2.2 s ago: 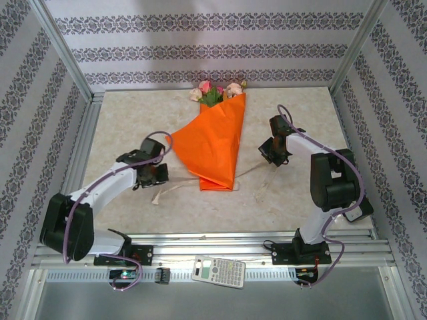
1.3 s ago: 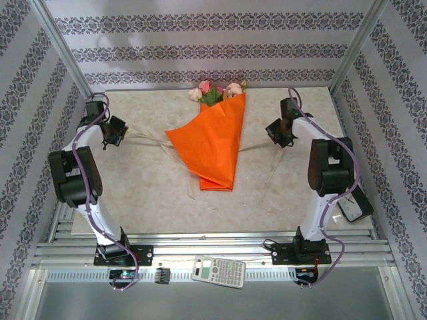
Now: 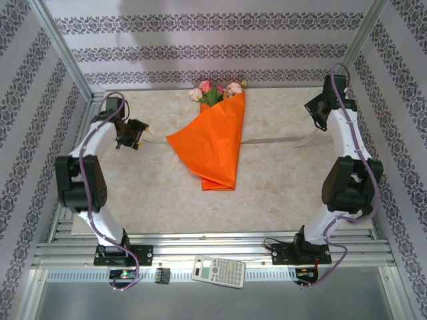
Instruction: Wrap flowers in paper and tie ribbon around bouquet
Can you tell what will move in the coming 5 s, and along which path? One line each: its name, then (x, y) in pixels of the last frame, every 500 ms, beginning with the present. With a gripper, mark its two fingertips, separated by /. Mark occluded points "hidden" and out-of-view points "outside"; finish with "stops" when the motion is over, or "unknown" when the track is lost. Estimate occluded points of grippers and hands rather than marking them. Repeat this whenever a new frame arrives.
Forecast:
cream ribbon: (233, 142) (225, 142) (225, 142) (221, 142) (210, 143) (202, 143) (198, 144) (197, 144) (196, 143) (196, 142) (200, 142)
robot's left gripper: (141, 143)/(146, 132) (150, 131)/(156, 122) (150, 131)/(156, 124) (152, 132)/(152, 132) (131, 126)/(131, 126) (140, 118)/(140, 118) (137, 153)/(137, 153) (172, 121)/(172, 121) (234, 130)/(239, 128) (228, 118)/(241, 113) (216, 128)/(225, 124)
robot's right gripper: (316, 113)/(316, 113) (303, 127)/(303, 127) (296, 129)/(296, 129) (295, 129)/(295, 129) (293, 129)/(293, 129) (287, 131)/(287, 131) (266, 132)/(266, 132) (238, 140)/(238, 140) (243, 149)/(243, 149) (252, 152)/(252, 153) (254, 153)/(254, 153)

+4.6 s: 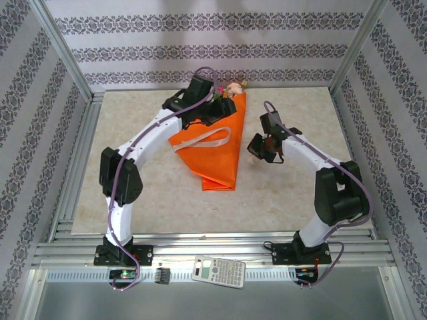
cream ribbon: (195, 142) (201, 142) (206, 143) (211, 140) (220, 136) (231, 136) (237, 136) (240, 138) stops
robot's left gripper: (220, 118)/(233, 111) (216, 130)/(227, 127) (215, 140)/(226, 144) (226, 138)/(226, 138) (248, 113)/(250, 111) (247, 127)/(254, 114) (240, 126)/(250, 114) (233, 141)/(244, 135) (243, 131)/(243, 131) (253, 108)/(253, 108) (252, 118)/(252, 118)
robot's right gripper: (253, 153)/(253, 153) (254, 153)/(254, 153) (257, 153)/(257, 153) (260, 153)/(260, 153) (261, 155)/(261, 155) (267, 155)/(267, 155) (285, 174)/(285, 174) (286, 175)/(287, 175) (286, 177)/(286, 177) (283, 179)/(283, 179) (277, 179)/(277, 179)

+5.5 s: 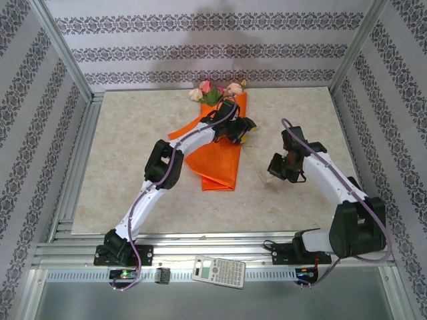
cream ribbon: (241, 141) (241, 143) (243, 145) (243, 146) (243, 146) (243, 146) (243, 146) (243, 145) (236, 135) (228, 132) (226, 133)
robot's left gripper: (247, 137)/(253, 128) (242, 134)/(252, 122) (214, 141)/(221, 130) (203, 143)/(207, 132) (201, 138)/(204, 127) (200, 136)/(202, 124) (199, 135)/(201, 123) (195, 134)/(198, 121) (195, 143)/(196, 130) (193, 140)/(193, 135) (196, 135)/(196, 135)
robot's right gripper: (274, 174)/(274, 174) (266, 180)/(276, 188) (281, 170)/(288, 179) (291, 179)/(294, 190) (292, 167)/(290, 180) (287, 171)/(282, 183) (282, 180)/(278, 188) (281, 170)/(281, 170) (236, 118)/(236, 118) (212, 95)/(212, 95) (207, 103)/(207, 103)

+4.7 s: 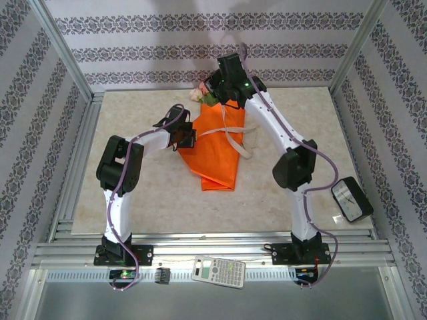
robot's left gripper: (195, 136)/(195, 136) (196, 133)/(196, 133) (197, 135)/(197, 135) (197, 136)/(197, 136) (199, 132)/(199, 132) (200, 135)/(200, 133) (196, 137)/(201, 127) (191, 137)/(197, 133) (192, 141)/(202, 140) (196, 142)/(202, 142) (199, 141)/(199, 141)
robot's right gripper: (209, 87)/(209, 87) (205, 115)/(205, 115) (206, 124)/(206, 124) (206, 131)/(206, 131) (207, 131)/(208, 131) (205, 125)/(213, 126) (213, 117)/(222, 118) (237, 118)/(244, 122) (241, 121)/(247, 128) (240, 119)/(246, 126) (236, 126)/(240, 133)

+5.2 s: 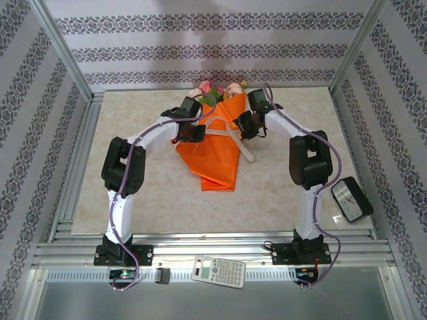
cream ribbon: (225, 134) (225, 134) (223, 135) (216, 139) (212, 139) (213, 139) stops
robot's left gripper: (199, 139)/(199, 139) (200, 139)/(200, 139) (191, 138)/(191, 138) (151, 149)/(151, 149) (141, 172)/(146, 165) (167, 162)/(170, 148) (187, 152)/(186, 143) (192, 142)/(192, 141) (193, 141)/(193, 141) (193, 141)/(193, 141) (177, 131)/(177, 131)
robot's right gripper: (236, 127)/(239, 134) (240, 132)/(242, 137) (247, 128)/(247, 128) (271, 129)/(271, 130) (274, 131)/(274, 131) (273, 132)/(273, 132) (272, 133)/(272, 134) (270, 132)/(271, 134) (250, 138)/(253, 148) (248, 141)/(249, 142) (270, 135)/(271, 135)

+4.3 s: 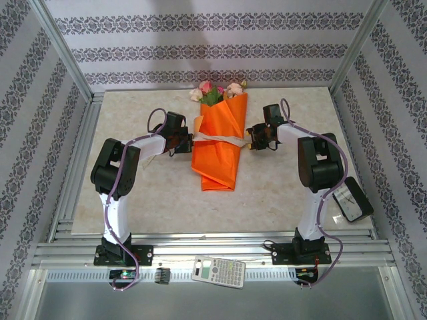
cream ribbon: (215, 139) (216, 139) (217, 138) (218, 137) (219, 137) (221, 137) (222, 137) (223, 136) (224, 137) (225, 143) (224, 143)
robot's left gripper: (193, 141)/(193, 141) (191, 139)/(191, 139) (161, 141)/(161, 140) (163, 147)/(162, 138) (195, 150)/(195, 135) (202, 147)/(202, 138) (206, 138)/(206, 138) (207, 138)/(207, 138) (205, 138)/(205, 138) (174, 146)/(174, 146) (171, 143)/(171, 143)
robot's right gripper: (248, 136)/(249, 144) (255, 141)/(255, 141) (286, 132)/(286, 132) (284, 133)/(284, 133) (284, 135)/(284, 135) (283, 135)/(283, 135) (277, 134)/(278, 140) (245, 131)/(246, 141) (248, 138)/(248, 138) (271, 143)/(271, 143) (274, 142)/(274, 142)

